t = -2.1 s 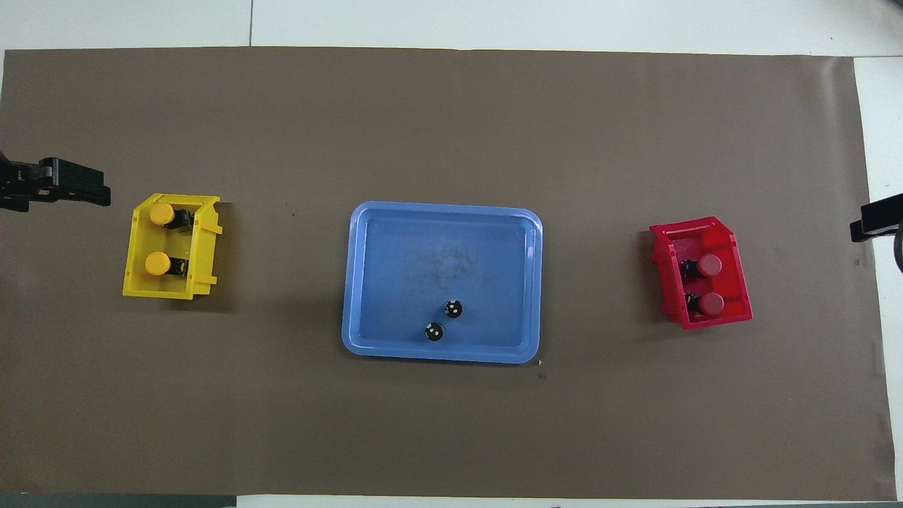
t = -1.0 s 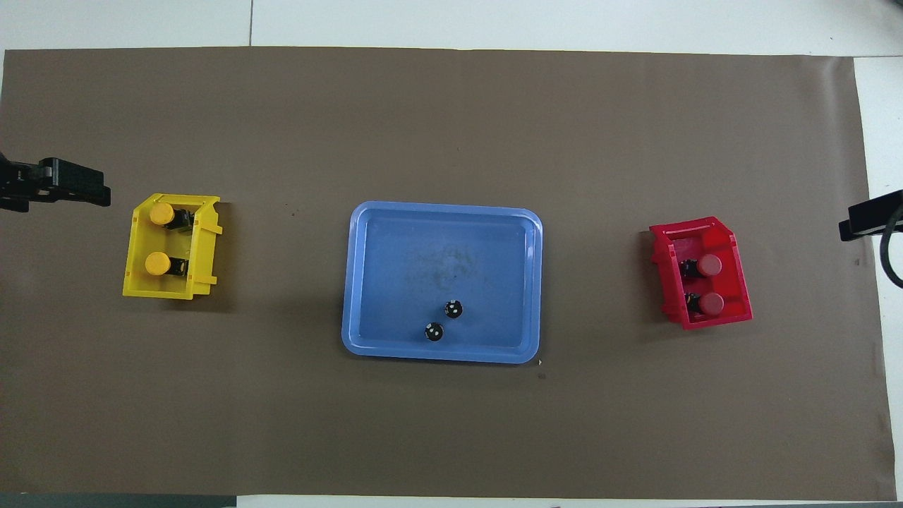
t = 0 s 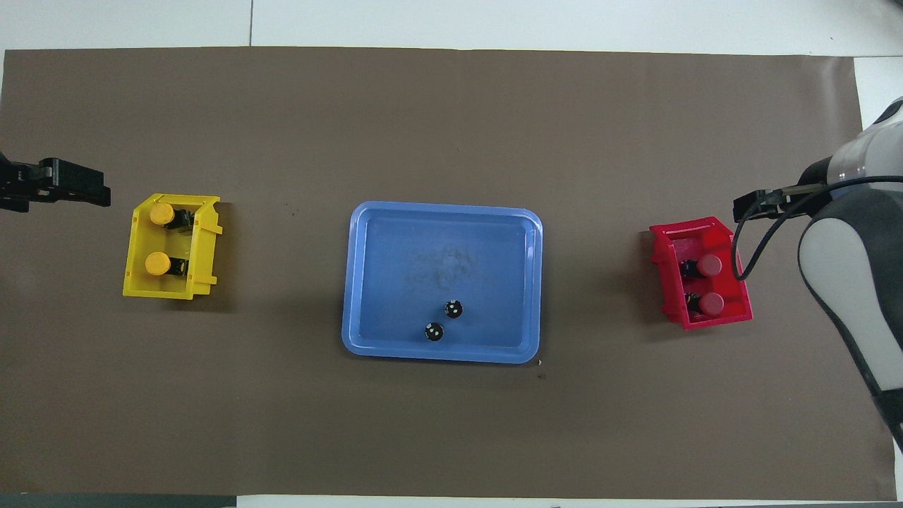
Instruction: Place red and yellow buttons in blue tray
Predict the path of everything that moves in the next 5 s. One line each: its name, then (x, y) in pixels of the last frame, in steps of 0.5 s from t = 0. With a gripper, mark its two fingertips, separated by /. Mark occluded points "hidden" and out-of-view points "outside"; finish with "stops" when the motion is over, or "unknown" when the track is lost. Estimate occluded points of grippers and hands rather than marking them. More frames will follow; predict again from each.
red push button: (703, 265) (703, 265) (703, 265) (703, 265) (703, 265) (715, 244) (586, 210) (467, 220) hidden (457, 248) (457, 248)
robot's right gripper: (788, 210)/(738, 214) (733, 235)/(698, 239) (719, 245)/(686, 252) (717, 255)/(685, 262) (716, 259)/(694, 265) (741, 226)/(717, 232) (597, 184)/(570, 187) (465, 223)/(441, 223) (470, 238)/(447, 238) (511, 209)/(468, 209) (724, 242)/(678, 251)

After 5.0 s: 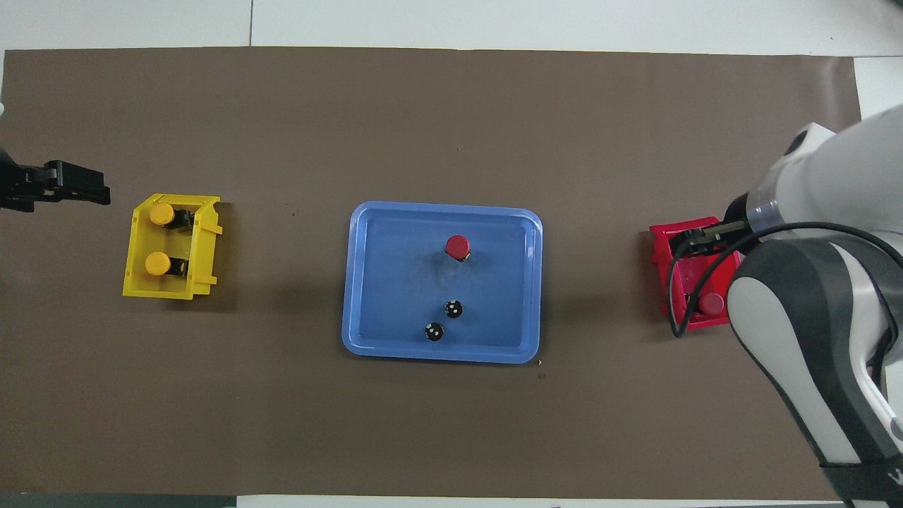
red push button: (707, 303) (707, 303) (707, 303) (707, 303) (707, 303) (691, 270) hidden hidden hidden (511, 248) (511, 248)
yellow push button: (169, 216) (169, 216) (169, 216) (169, 216) (169, 216) (163, 216) (136, 206) (207, 204) (361, 216) (400, 224) (415, 234)
robot's left gripper: (100, 194)/(28, 202) (145, 193)/(98, 198) (167, 199)/(127, 203) (181, 206)/(141, 208) (180, 211)/(141, 213) (167, 212)/(144, 214) (123, 201)/(96, 204) (204, 185)/(177, 186) (365, 210)/(340, 207) (406, 220)/(383, 217) (418, 229)/(396, 226)
robot's right gripper: (723, 241)/(676, 249) (757, 292)/(720, 303) (734, 292)/(701, 302) (728, 294)/(697, 304) (720, 299)/(698, 306) (739, 270)/(716, 277) (607, 233)/(580, 236) (532, 237)/(508, 238) (528, 247)/(505, 248) (557, 235)/(507, 236) (719, 228)/(651, 225)

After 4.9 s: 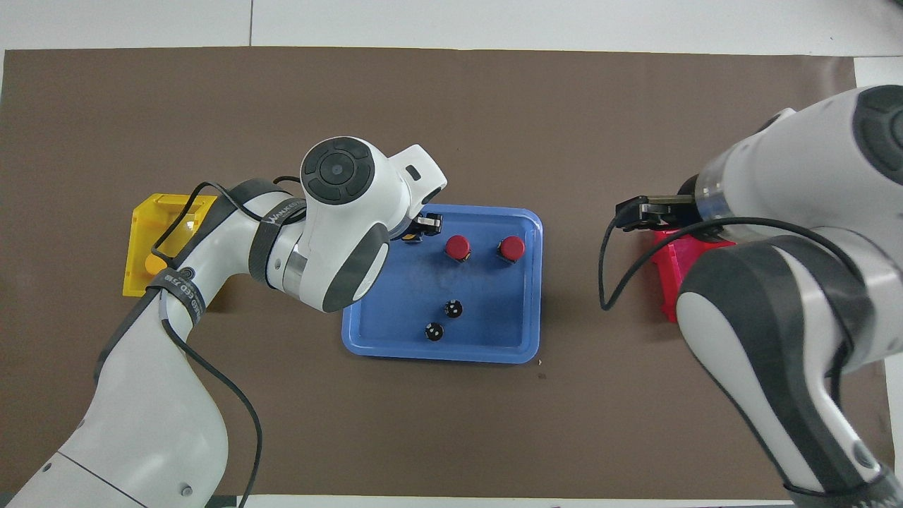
robot's left gripper: (417, 227)/(395, 225) (423, 235)/(401, 233) (420, 241)/(380, 239) (335, 220)/(271, 224) (113, 225)/(39, 225) (67, 228)/outside (89, 207)/(15, 207) (162, 195)/(111, 195) (166, 229)/(123, 231) (172, 242)/(133, 244) (174, 259)/(137, 262)
robot's right gripper: (693, 225)/(627, 223) (835, 240)/(756, 230) outside/(854, 225) outside/(880, 231) outside/(857, 232) outside/(860, 233) outside/(853, 234) stops

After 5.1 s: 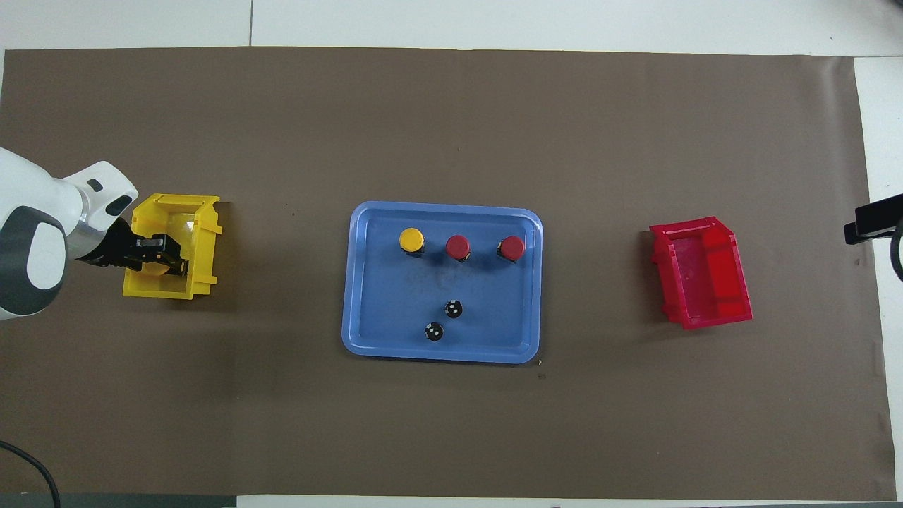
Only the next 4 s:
yellow push button: (165, 264) (159, 262) (155, 220) (300, 219) (368, 237) (370, 246) stops
robot's left gripper: (174, 260)/(137, 263) (157, 261)/(134, 263) (122, 222)/(96, 225) (310, 215)/(286, 212) (373, 237)/(350, 232) (375, 249)/(353, 245) (383, 242)/(348, 238) (370, 219)/(316, 218) (181, 209)/(110, 215)

